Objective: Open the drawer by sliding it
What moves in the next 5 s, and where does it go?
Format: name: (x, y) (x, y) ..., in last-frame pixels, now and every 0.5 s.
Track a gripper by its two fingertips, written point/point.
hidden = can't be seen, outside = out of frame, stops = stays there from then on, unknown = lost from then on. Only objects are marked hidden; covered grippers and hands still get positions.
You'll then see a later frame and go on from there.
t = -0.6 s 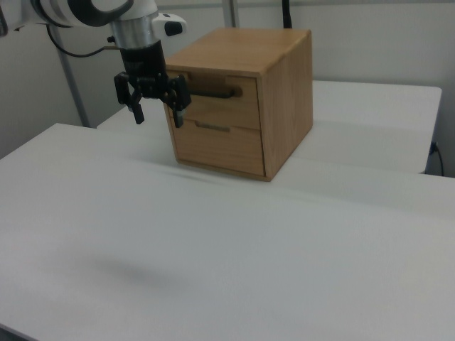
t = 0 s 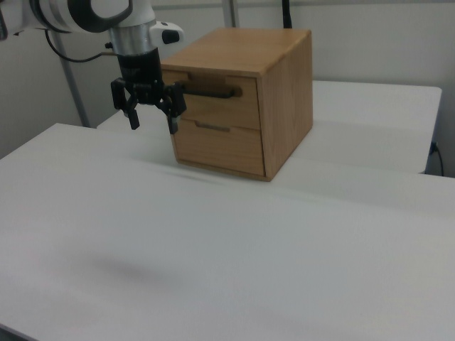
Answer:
wooden drawer with black handle: (227, 87) (227, 87) (227, 87) (227, 87) (227, 87) (227, 87) (227, 87) (227, 87) (223, 90) (212, 100) (201, 110)
gripper: (174, 133)/(139, 129) (170, 133)/(136, 129) (171, 121)/(144, 109) (169, 115)/(165, 90) (173, 98)/(175, 73) (195, 106)/(197, 88) (204, 98)/(206, 81) (208, 107)/(210, 93) (208, 100)/(209, 94) (198, 111)/(198, 105) (178, 128)/(179, 122)

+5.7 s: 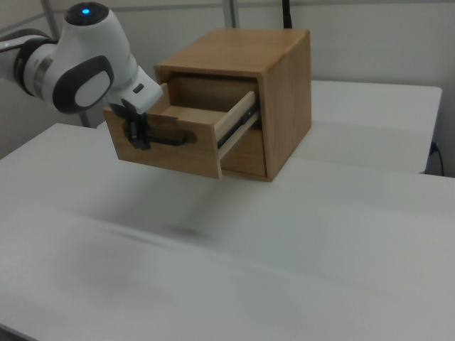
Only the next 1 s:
gripper: (148, 148)/(147, 132) (130, 149)/(114, 126) (139, 138)/(107, 132)

